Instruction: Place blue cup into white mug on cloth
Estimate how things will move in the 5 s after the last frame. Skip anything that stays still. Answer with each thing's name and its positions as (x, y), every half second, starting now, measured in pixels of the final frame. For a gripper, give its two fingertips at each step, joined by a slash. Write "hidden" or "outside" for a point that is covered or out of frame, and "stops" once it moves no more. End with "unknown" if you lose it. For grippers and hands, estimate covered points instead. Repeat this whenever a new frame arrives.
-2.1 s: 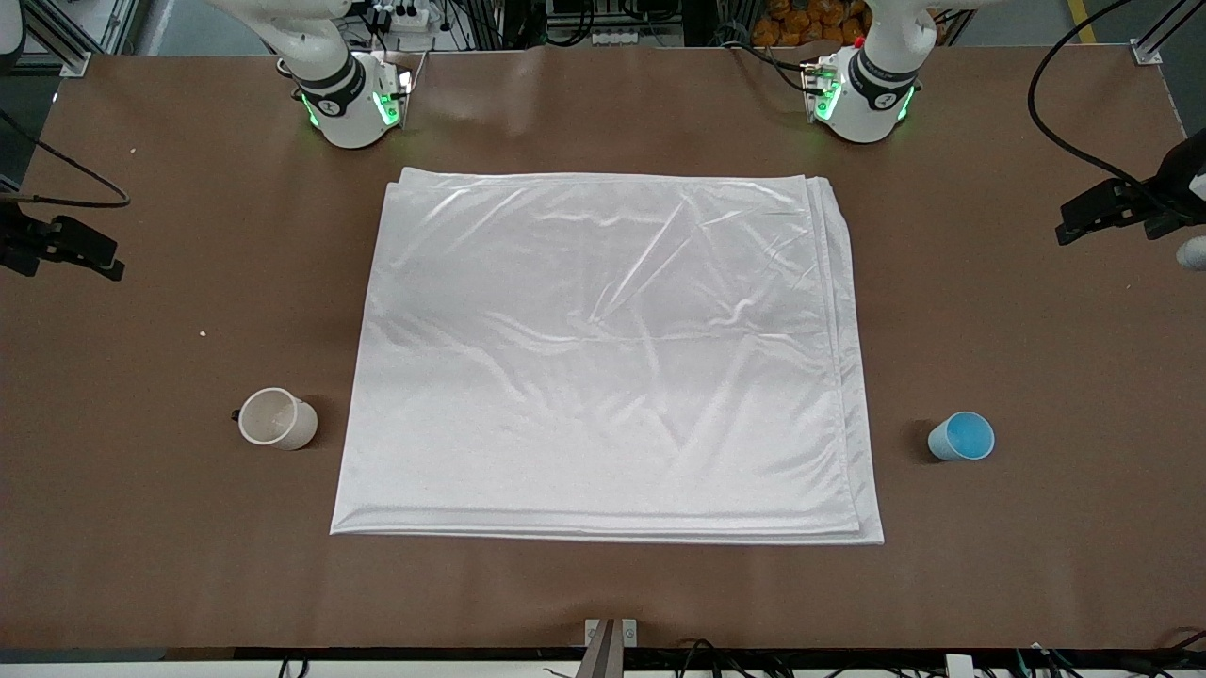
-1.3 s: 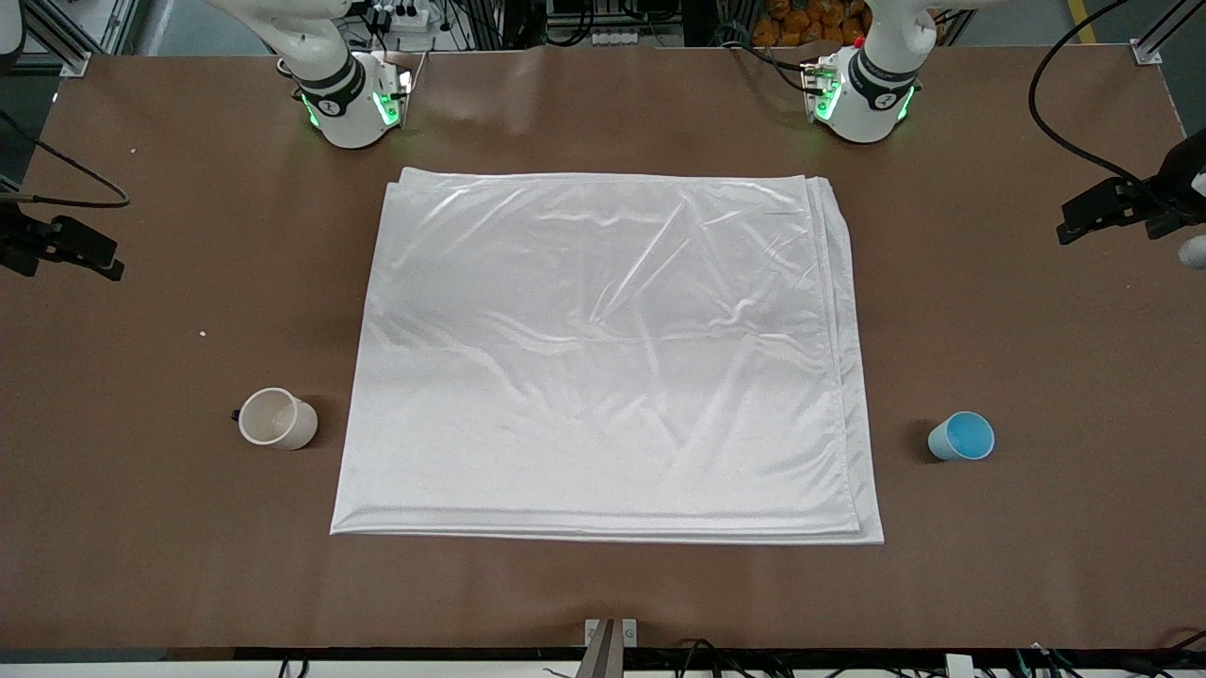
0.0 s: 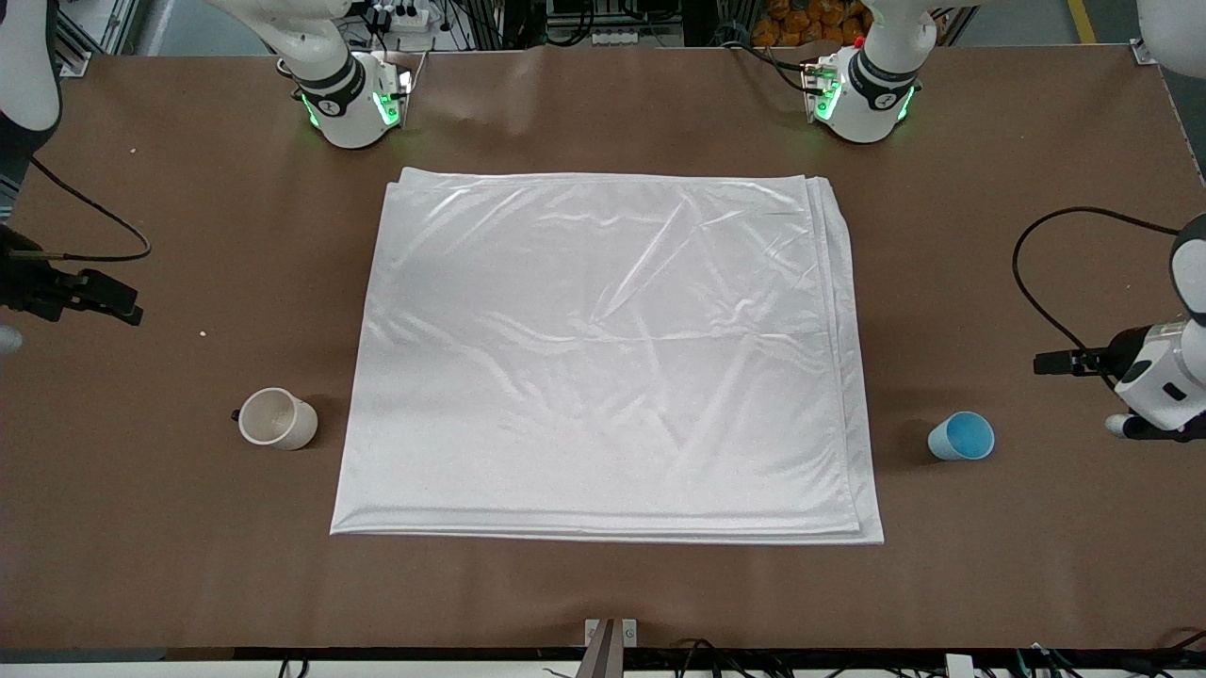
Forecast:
blue cup: (961, 437) (961, 437) (961, 437) (965, 440) (970, 443) (974, 446) (990, 451) (1001, 452) (1001, 451) (1003, 445) (1005, 439)
robot's left gripper: (1038, 368)/(1102, 366) (1004, 409)/(1063, 409) (988, 433)/(1044, 434) (974, 439)/(1027, 438) (979, 441)/(995, 440) (992, 448)/(994, 448) (1010, 454)/(1013, 453) (1020, 454)/(1023, 454) (1021, 455)/(1024, 455) (1028, 442)/(1031, 442) (1029, 440)/(1032, 439)
robot's right gripper: (62, 314)/(136, 318) (93, 351)/(160, 353) (105, 387)/(170, 381) (131, 397)/(193, 377) (159, 410)/(213, 376) (191, 423)/(231, 379) (207, 435)/(234, 385) (216, 441)/(235, 391) (225, 442)/(240, 391) (233, 431)/(240, 404) (236, 424)/(238, 414)

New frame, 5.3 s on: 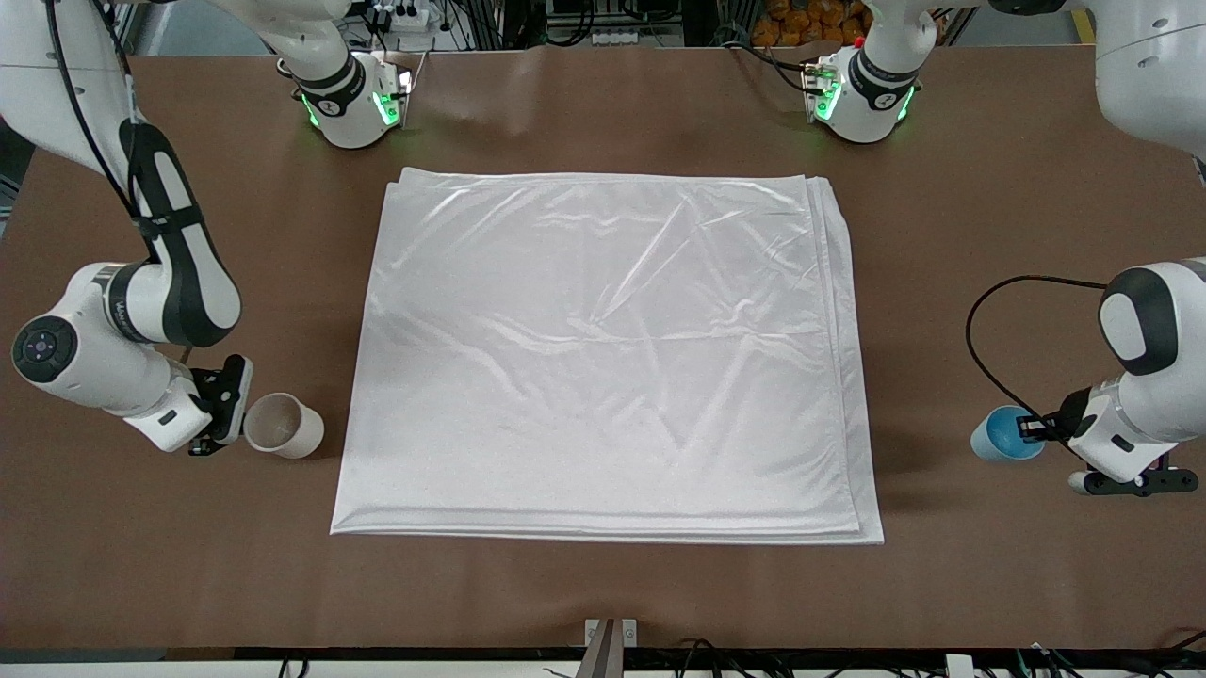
white mug: (283, 426) (377, 407) (471, 388) (571, 345) (586, 337) (605, 333) stops
blue cup: (1006, 435) (1000, 433) (994, 432) (987, 429) (904, 426) (820, 392) (738, 354) (692, 337) (641, 328) (603, 328) (605, 330)
robot's left gripper: (1027, 437)/(1030, 437) (1026, 437)/(1029, 437) (1018, 436)/(1021, 435) (1007, 431)/(1010, 431) (921, 424)/(924, 424) (834, 393)/(837, 393) (751, 355)/(754, 355) (713, 338)/(716, 337) (658, 326)/(661, 326) (620, 318)/(623, 318) (625, 325)/(627, 324)
robot's right gripper: (241, 430)/(243, 420) (329, 422)/(332, 411) (422, 396)/(424, 385) (528, 348)/(529, 338) (547, 345)/(547, 336) (567, 337)/(567, 327) (561, 357)/(561, 319) (513, 373)/(517, 320) (414, 369)/(433, 310) (284, 373)/(322, 313) (187, 355)/(246, 304)

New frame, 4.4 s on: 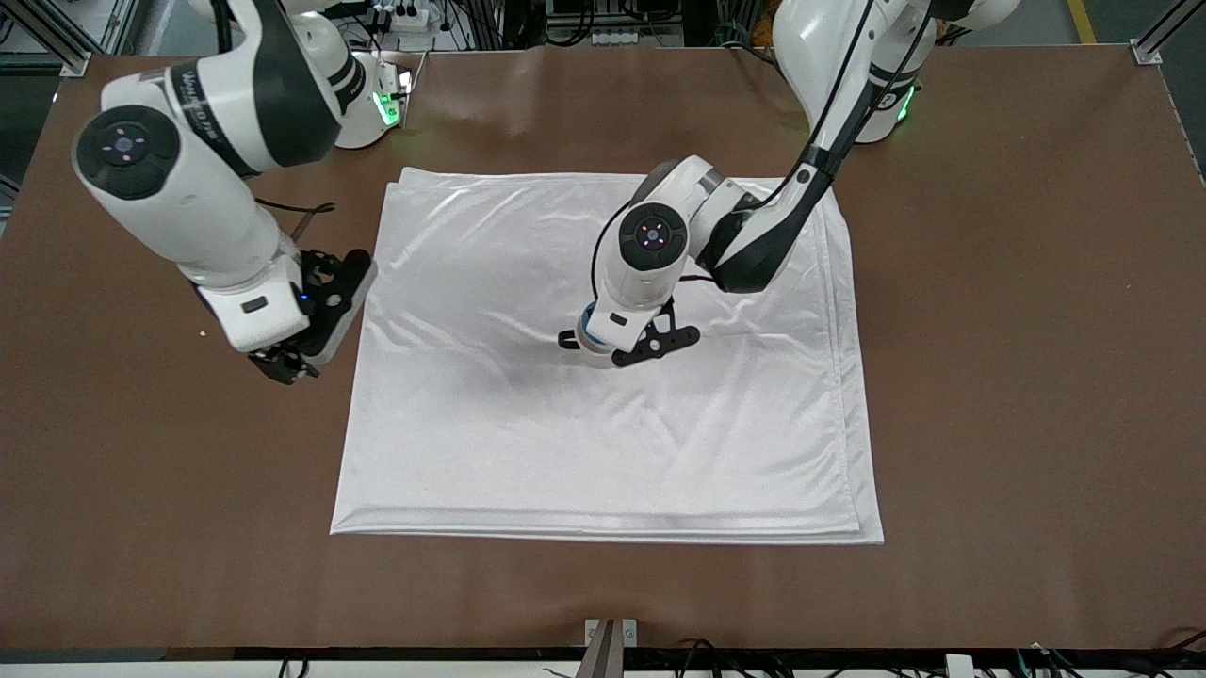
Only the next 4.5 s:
robot's left gripper: (623, 320)/(625, 319) (625, 323)/(627, 322) (617, 332)/(635, 325) (631, 364)/(681, 343) (831, 402)/(892, 387) (909, 336)/(978, 321) (996, 255)/(1075, 247) (1019, 226)/(1099, 226) (1004, 226)/(1082, 226) (1015, 229)/(1094, 228)
robot's right gripper: (312, 371)/(346, 311) (199, 360)/(255, 306) (151, 329)/(220, 288) (75, 300)/(156, 281) (70, 279)/(150, 282) (60, 244)/(134, 251) stops

